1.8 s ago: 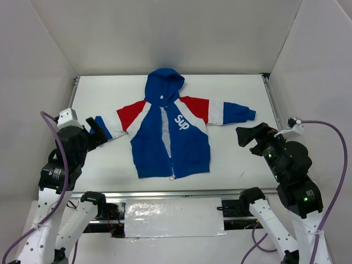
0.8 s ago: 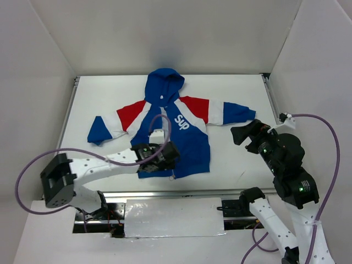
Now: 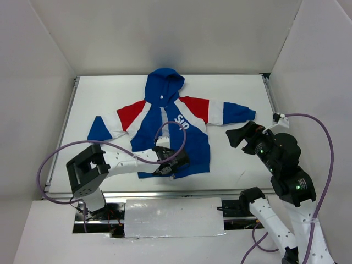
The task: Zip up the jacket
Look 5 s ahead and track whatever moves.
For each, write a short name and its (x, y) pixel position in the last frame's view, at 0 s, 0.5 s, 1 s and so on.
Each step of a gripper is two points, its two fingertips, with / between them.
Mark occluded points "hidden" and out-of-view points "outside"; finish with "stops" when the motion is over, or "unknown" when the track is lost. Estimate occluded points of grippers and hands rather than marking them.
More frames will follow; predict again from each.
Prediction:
robot's left gripper: (157, 171)/(170, 168) (158, 172)/(171, 170) (161, 172)/(169, 171) (163, 172)/(163, 172) (163, 167)/(163, 167) (164, 165)/(164, 165) (165, 165)/(165, 165) (163, 166)/(166, 166) (163, 169)/(169, 169) (166, 170)/(169, 170) (166, 170)/(168, 170)
robot's right gripper: (228, 131)/(244, 136) (227, 132)/(243, 137) (226, 133)/(243, 137) (216, 137)/(231, 139) (185, 160)/(193, 161) (170, 166)/(174, 166) (166, 162)/(168, 163) (165, 160)/(165, 160) (164, 161)/(164, 161) (164, 162)/(164, 162) (161, 161)/(161, 161)

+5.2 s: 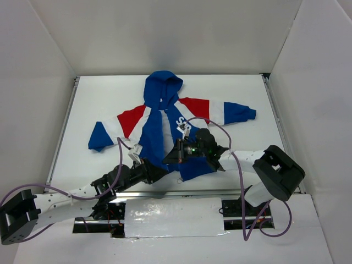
robot's left gripper: (165, 170)/(168, 170) (164, 170)/(167, 170) (165, 170)/(167, 170) (167, 170)/(167, 170) (162, 170)/(162, 170) (153, 173)/(153, 173) (153, 175)/(153, 175) (153, 176)/(153, 176) (153, 177)/(153, 177) (153, 177)/(154, 177) (161, 171)/(161, 171)
robot's right gripper: (162, 162)/(162, 162) (163, 163)/(163, 163) (163, 163)/(163, 163) (163, 164)/(163, 164) (171, 159)/(176, 159) (183, 170)/(190, 167) (187, 173)/(195, 169) (185, 178)/(193, 173) (183, 178)/(190, 175) (182, 177)/(182, 177) (175, 176)/(175, 176)

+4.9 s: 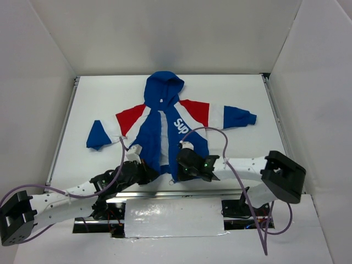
robot's left gripper: (158, 173)/(159, 173) (161, 169)/(161, 169) (156, 168)/(157, 168) (146, 167)/(146, 167) (144, 169)/(144, 169) (144, 167)/(144, 167) (142, 164)/(142, 164) (141, 165)/(141, 165) (140, 166)/(140, 166) (147, 162)/(147, 161) (151, 159)/(151, 159)
robot's right gripper: (177, 177)/(177, 177) (173, 170)/(173, 170) (164, 154)/(164, 154) (161, 150)/(161, 150) (166, 145)/(166, 145) (159, 140)/(159, 140) (158, 153)/(158, 153) (161, 143)/(161, 143) (165, 141)/(165, 141) (173, 166)/(173, 166) (164, 163)/(164, 163)

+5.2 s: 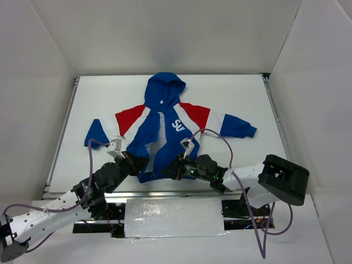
robot's left gripper: (148, 158)/(148, 158) (143, 160)/(143, 160) (141, 162)/(141, 162) stops
robot's right gripper: (160, 171)/(162, 170) (181, 174)/(182, 174) (194, 158)/(196, 159) (172, 160)/(180, 156) (166, 165)/(172, 158) (167, 166)/(173, 159) (166, 165)/(169, 162) (167, 163)/(167, 163) (165, 157)/(166, 157) (168, 166)/(170, 165) (168, 168)/(168, 168)

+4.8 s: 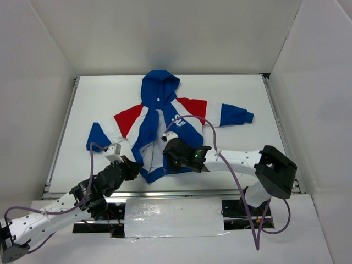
robot's left gripper: (141, 164)/(141, 164) (142, 164)/(142, 164) (142, 164)/(142, 164) (140, 154)/(140, 154) (142, 144)/(142, 144) (141, 153)/(141, 153) (142, 154)/(142, 154) stops
robot's right gripper: (168, 168)/(169, 167) (170, 171)/(170, 171) (176, 186)/(176, 186) (166, 168)/(166, 168) (170, 170)/(171, 170) (170, 185)/(173, 183) (172, 182)/(179, 177) (168, 179)/(169, 178) (163, 184)/(165, 182) stops

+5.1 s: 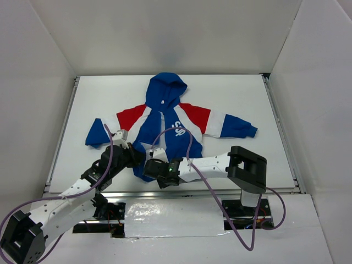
robot's right gripper: (164, 182)/(164, 182) (165, 181)/(165, 181) (163, 184)/(166, 184) (167, 175)/(181, 170) (170, 179)/(176, 173) (165, 183)/(171, 177) (164, 184)/(171, 178) (164, 183)/(170, 178) (163, 183)/(169, 178) (165, 179)/(165, 179) (165, 175)/(165, 175)

